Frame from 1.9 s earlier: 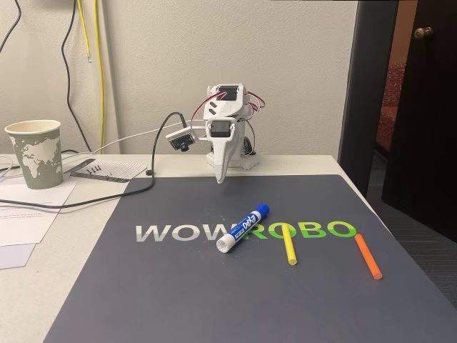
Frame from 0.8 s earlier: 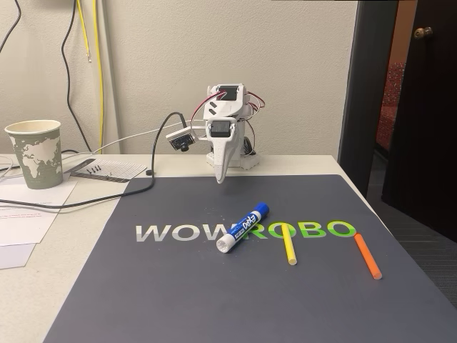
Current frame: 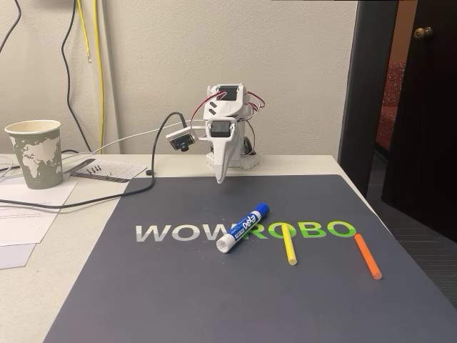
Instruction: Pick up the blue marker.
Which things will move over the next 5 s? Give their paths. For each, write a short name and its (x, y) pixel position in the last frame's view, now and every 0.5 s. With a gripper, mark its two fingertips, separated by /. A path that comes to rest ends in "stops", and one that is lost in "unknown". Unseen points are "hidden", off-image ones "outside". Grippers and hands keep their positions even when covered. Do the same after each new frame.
gripper: (219, 184)/(219, 184) (219, 184)/(219, 183) (208, 159)/(207, 158) (197, 128)/(196, 128) (225, 127)/(225, 127) (233, 164)/(237, 163) (235, 179)/(254, 179) (234, 180)/(267, 182) (232, 184)/(260, 186) (232, 181)/(260, 184) (232, 180)/(261, 182)

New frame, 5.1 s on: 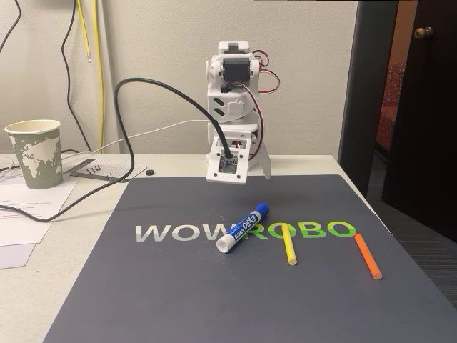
blue Expo marker: (243, 227) (243, 227) (243, 227) (243, 227) (243, 227) (243, 227) (243, 227) (243, 227) (240, 226) (231, 223) (222, 220)
gripper: (232, 179)/(261, 182) (232, 172)/(258, 174) (232, 171)/(258, 173) (232, 176)/(260, 178) (231, 183)/(260, 185) (223, 196)/(253, 197) (218, 207)/(248, 208) (221, 220)/(250, 222) (221, 225)/(250, 227) (220, 225)/(232, 226) (220, 224)/(227, 225)

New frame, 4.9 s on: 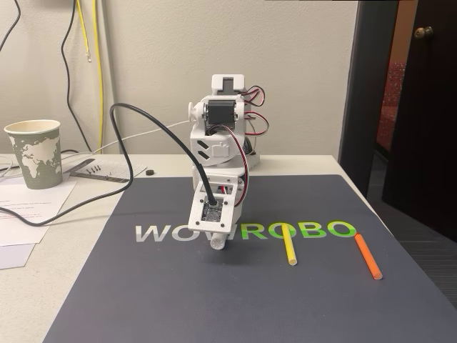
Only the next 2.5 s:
blue Expo marker: (222, 220) (222, 220) (226, 197) (225, 145) (225, 117) (225, 111)
gripper: (220, 224)/(227, 225) (220, 224)/(227, 225) (223, 200)/(230, 201) (223, 148)/(229, 147) (223, 121)/(228, 120) (223, 119)/(228, 118)

